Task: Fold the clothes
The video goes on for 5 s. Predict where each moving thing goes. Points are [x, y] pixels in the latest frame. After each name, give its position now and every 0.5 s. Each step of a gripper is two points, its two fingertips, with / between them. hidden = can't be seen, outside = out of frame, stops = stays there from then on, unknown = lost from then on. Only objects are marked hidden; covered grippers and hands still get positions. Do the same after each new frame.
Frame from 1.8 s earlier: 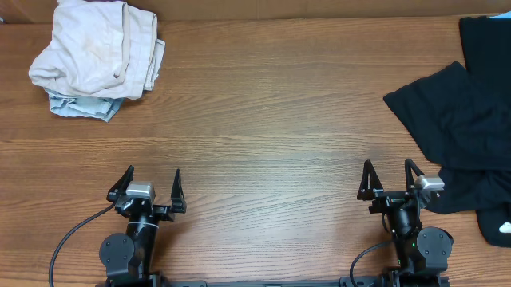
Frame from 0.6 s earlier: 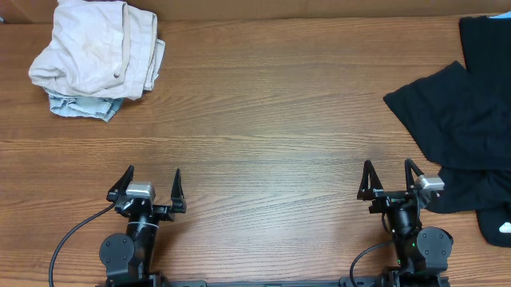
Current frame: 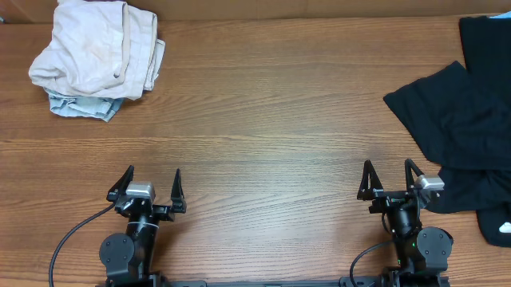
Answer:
black t-shirt: [468, 132] [468, 132] [468, 132] [468, 132] [468, 132] [468, 132] [468, 132] [468, 132] [466, 131] [462, 131] [445, 135]
robot's left gripper: [133, 167]/[177, 170] [135, 167]/[178, 170] [138, 165]/[181, 170] [124, 143]/[172, 149] [114, 116]/[164, 122] [127, 116]/[170, 118] [140, 114]/[179, 115] [142, 113]/[180, 113] [141, 106]/[178, 107] [143, 102]/[173, 103] [133, 78]/[167, 76]
robot's right gripper: [368, 161]/[407, 160] [370, 159]/[410, 158] [370, 159]/[411, 154] [391, 160]/[441, 157] [395, 143]/[447, 143] [369, 107]/[411, 112] [376, 87]/[413, 95] [393, 97]/[422, 106] [382, 107]/[407, 114] [396, 111]/[398, 112] [333, 85]/[333, 85]

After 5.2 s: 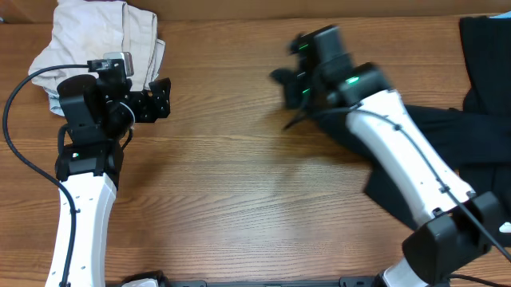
black t-shirt: [418, 145] [339, 159] [307, 164] [307, 164] [307, 164] [307, 164] [303, 159] [291, 146] [277, 129] [271, 122] [271, 124]
robot's left gripper: [130, 84]/[166, 82] [91, 90]/[133, 82] [134, 70]/[172, 74] [222, 75]/[252, 90] [236, 92]/[261, 108] [233, 104]/[251, 114] [242, 112]/[253, 118] [240, 81]/[240, 81] [216, 37]/[216, 37] [201, 44]/[203, 44] [146, 80]/[189, 83]
robot's right gripper: [283, 93]/[284, 93] [201, 171]/[207, 167] [265, 126]/[289, 126] [357, 87]/[387, 99] [360, 98]/[389, 110] [360, 95]/[387, 107] [362, 95]/[389, 106] [362, 103]/[386, 113] [357, 121]/[381, 132] [338, 164]/[360, 173] [336, 167]/[359, 177]

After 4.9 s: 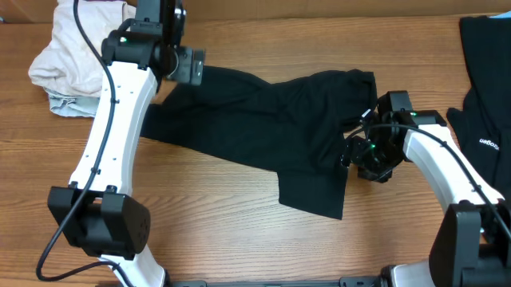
black t-shirt: [271, 124] [271, 124] [271, 124] [271, 124] [269, 125] [265, 125] stops
robot's left gripper: [151, 65]/[194, 70] [119, 115]/[162, 110] [121, 124]/[158, 120] [128, 118]/[154, 120] [135, 130]/[160, 131] [141, 133]/[157, 133] [144, 144]/[144, 144] stops
robot's right gripper: [336, 166]/[359, 175] [336, 168]/[359, 177] [336, 165]/[359, 174] [336, 162]/[358, 171] [336, 161]/[358, 169] [335, 159]/[358, 168] [337, 173]/[357, 181] [319, 199]/[336, 203] [316, 204]/[337, 212] [320, 202]/[342, 209] [319, 206]/[340, 213]

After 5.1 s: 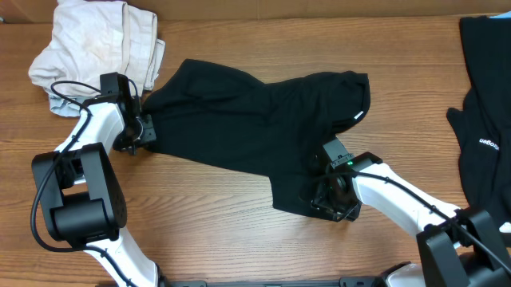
black t-shirt: [262, 128] [280, 104] [298, 81] [315, 57] [295, 102] [274, 156] [274, 166] [296, 123] [284, 101] [286, 106] [286, 108]
robot's left gripper: [145, 143]/[145, 143] [145, 143]/[145, 143] [137, 78]/[137, 78] outside outside [51, 1]/[51, 1] [47, 69]/[48, 69] outside [191, 3]/[191, 3] [193, 15]/[193, 15] [177, 26]/[204, 23]
robot's right gripper: [319, 207]/[339, 214] [326, 214]/[326, 214] [404, 87]/[404, 88] outside outside outside outside outside [443, 20]/[443, 20] [404, 17]/[404, 17] outside/[406, 1]

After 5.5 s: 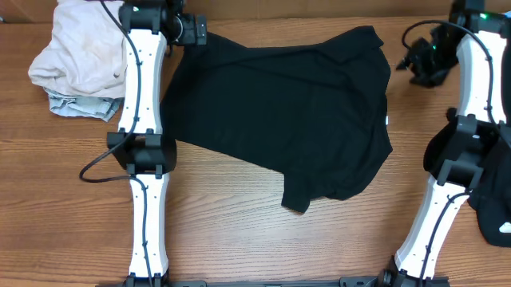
black t-shirt: [286, 110] [286, 110] [286, 110] [292, 110] [315, 110] stops
robot's left gripper: [167, 36]/[203, 33] [171, 27]/[211, 25] [173, 30]/[212, 29] [173, 30]/[212, 29] [172, 29]/[212, 28] [132, 16]/[186, 17] [134, 69]/[185, 72] [164, 110]/[203, 111] [178, 132]/[203, 128] [172, 143]/[195, 139] [165, 141]/[186, 136]
robot's right gripper: [398, 72]/[412, 82] [391, 101]/[405, 108] [374, 101]/[383, 105] [398, 107]/[398, 107] [411, 90]/[431, 108] [456, 33]/[488, 53] [425, 116]/[470, 137] [363, 153]/[395, 172] [356, 171]/[381, 188] stops

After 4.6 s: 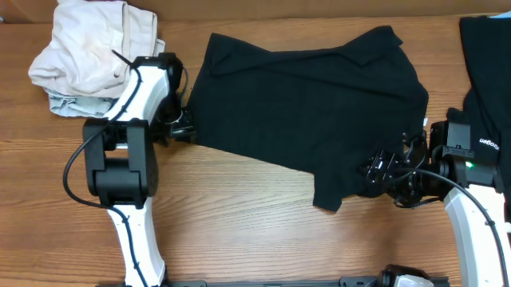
black t-shirt: [315, 110] [315, 110] [315, 110] [315, 110] [315, 112] [315, 118] [315, 122] stops
robot's left gripper: [167, 146]/[190, 141] [166, 142]/[186, 137] [178, 140]/[185, 138] [187, 136]/[188, 136] [189, 130]/[189, 129] [189, 129]/[189, 129] [172, 131]/[172, 131] [173, 128]/[173, 128] stops
robot's right gripper: [358, 170]/[383, 187] [358, 173]/[383, 191] [358, 175]/[383, 193] [350, 184]/[373, 199] [326, 194]/[348, 207] [337, 204]/[338, 204] [351, 179]/[354, 181] [329, 156]/[355, 164] [312, 175]/[335, 178] [302, 176]/[323, 180] [313, 178]/[325, 181]

